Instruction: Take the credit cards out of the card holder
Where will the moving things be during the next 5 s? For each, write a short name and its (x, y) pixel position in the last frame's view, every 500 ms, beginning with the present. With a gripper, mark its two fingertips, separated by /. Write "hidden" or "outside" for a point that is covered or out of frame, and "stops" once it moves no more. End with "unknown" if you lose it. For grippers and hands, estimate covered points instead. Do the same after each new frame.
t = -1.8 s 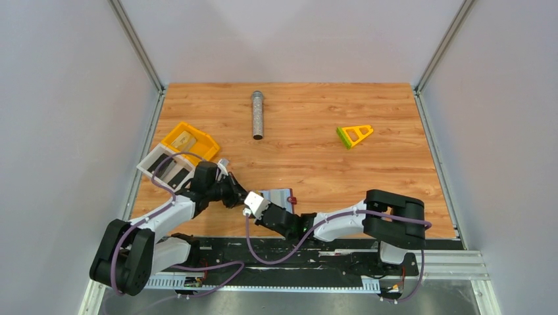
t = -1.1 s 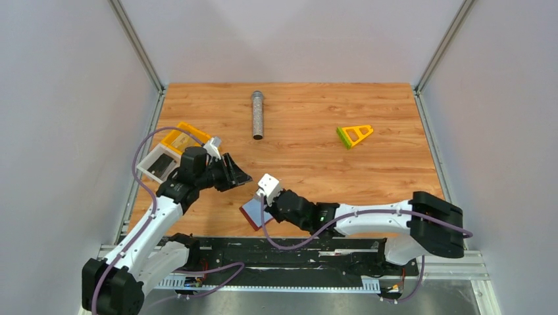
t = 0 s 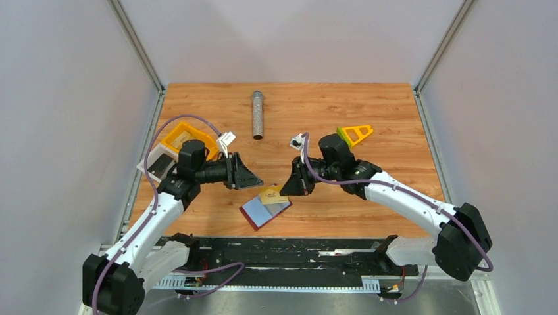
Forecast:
gold credit card: (273, 195) (278, 174) (275, 169) (276, 175) (278, 182) (278, 188) (279, 195) (278, 180) (277, 165) (275, 152) (274, 151)
robot's left gripper: (258, 181)/(263, 182) (255, 181)/(262, 179) (262, 171)/(264, 169) (264, 171)/(264, 171) (269, 179)/(269, 179) (270, 184)/(270, 184) (270, 186)/(270, 186) (260, 168)/(264, 166) (258, 165)/(261, 160) (264, 158)/(264, 153) (263, 154)/(263, 154)
robot's right gripper: (280, 193)/(280, 193) (285, 175)/(285, 175) (280, 170)/(280, 170) (282, 186)/(287, 184) (287, 175)/(293, 169) (279, 181)/(282, 178) (278, 181)/(278, 181) (278, 162)/(278, 162) (287, 142)/(287, 142) stops

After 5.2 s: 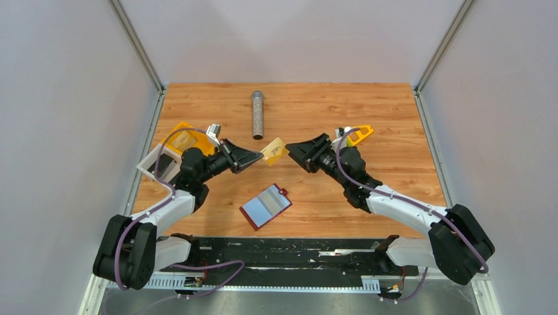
gold credit card: (274, 151) (239, 130) (209, 132) (186, 139) (183, 139) (182, 138) (181, 138) (181, 138) (183, 139) (184, 141) hidden
robot's left gripper: (261, 154)/(261, 154) (233, 134)/(233, 134) (195, 134)/(195, 134) (183, 135)/(183, 135) (178, 133)/(178, 133) (176, 134)/(176, 134) (173, 134)/(173, 134) (171, 136)/(173, 133) (169, 134)/(173, 131) (172, 132)/(175, 127) (187, 126)/(191, 122)
robot's right gripper: (287, 145)/(289, 151) (296, 153)/(305, 160) (304, 160)/(316, 162) (308, 162)/(322, 162) (308, 160)/(323, 160) (307, 160)/(322, 161) (307, 158)/(323, 160) (306, 158)/(323, 160) (306, 158)/(323, 160) (303, 160)/(320, 162) (293, 169)/(311, 171)

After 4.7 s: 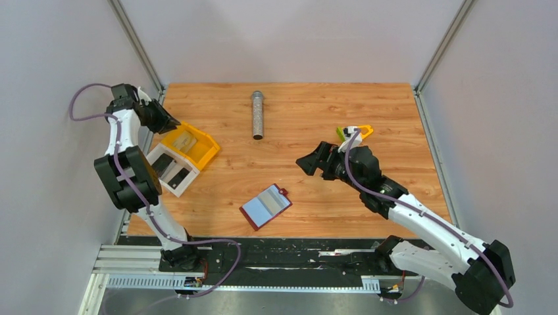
robot's left gripper: (178, 127)/(181, 123) (208, 142)/(212, 139) (237, 178)/(240, 176) (256, 197)/(258, 196) (257, 203)/(258, 203) (257, 205)/(259, 205) (258, 205)/(259, 204) (258, 205)/(259, 205) (257, 206)/(259, 205) (249, 200)/(251, 199) (242, 196)/(244, 195)
robot's right gripper: (298, 161)/(316, 163) (289, 181)/(303, 181) (279, 196)/(290, 195) (276, 197)/(286, 197) (275, 197)/(284, 197) (273, 198)/(282, 197) (271, 201)/(279, 200) (267, 204)/(274, 204) (263, 204)/(268, 203) (258, 204)/(262, 203) (251, 206)/(256, 205)

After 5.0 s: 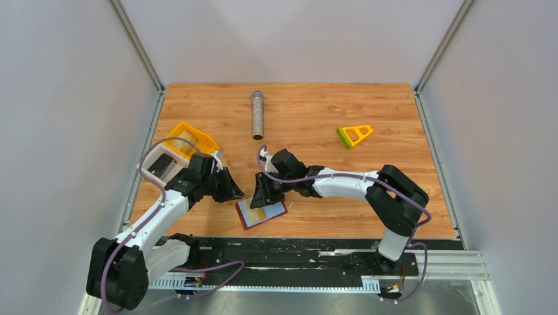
gold credit card: (255, 211) (255, 211) (255, 211) (255, 211) (255, 211) (256, 210) (264, 206) (265, 195) (265, 190) (263, 190) (264, 195)
robot's left gripper: (242, 196)/(244, 195) (244, 206)/(246, 205) (244, 209)/(245, 208) (244, 209)/(245, 209) (244, 209)/(245, 209) (245, 209)/(246, 209) (246, 209)/(247, 208) (249, 197)/(255, 194) (257, 189)/(261, 185) (261, 182)/(261, 182) (264, 187)/(264, 187)
robot's right gripper: (251, 206)/(256, 205) (254, 206)/(258, 205) (256, 204)/(260, 203) (258, 206)/(261, 205) (257, 206)/(259, 205) (259, 205)/(259, 205) (269, 201)/(269, 201) (270, 189)/(270, 189) (272, 185)/(272, 185) (271, 190)/(272, 190) (276, 182)/(279, 179)

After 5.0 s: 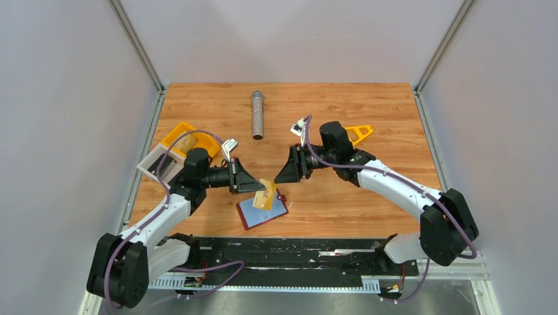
gold credit card: (264, 195) (265, 196) (265, 190) (265, 181) (266, 171) (268, 164) (269, 159) (269, 159) (255, 151) (223, 128) (197, 125)
robot's left gripper: (265, 187)/(265, 187) (267, 188)/(267, 188) (267, 189)/(267, 189) (264, 180)/(268, 178) (259, 170)/(264, 168) (261, 168)/(262, 165) (260, 166)/(260, 164) (259, 165)/(259, 165) (255, 157)/(255, 157) (222, 131)/(222, 131) (190, 129)/(190, 129)
robot's right gripper: (275, 181)/(278, 178) (273, 188)/(275, 186) (272, 188)/(272, 188) (272, 178)/(272, 178) (277, 164)/(277, 164) (281, 157)/(281, 157) (282, 156)/(282, 156) (282, 158)/(283, 158) (283, 159)/(294, 161) (290, 161)/(302, 159) (293, 164)/(306, 161)

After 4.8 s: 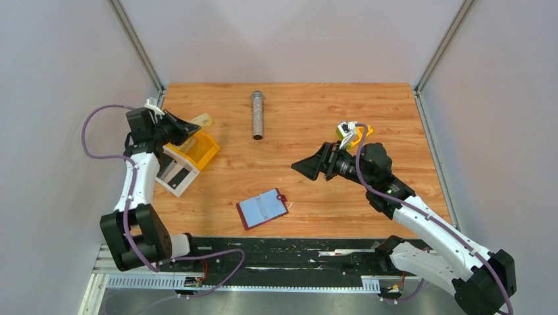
gold credit card: (201, 122) (189, 132) (184, 137) (183, 137) (182, 137) (181, 137) (182, 138) (183, 139) (184, 140) (184, 141) hidden
robot's left gripper: (199, 127)/(199, 127) (185, 134)/(185, 134) (182, 136)/(182, 136) (181, 137)/(181, 137) (180, 139)/(180, 138) (177, 142)/(179, 140) (176, 142)/(178, 140) (174, 142)/(177, 139) (173, 142)/(176, 137) (183, 134)/(183, 134) (196, 139)/(196, 139)

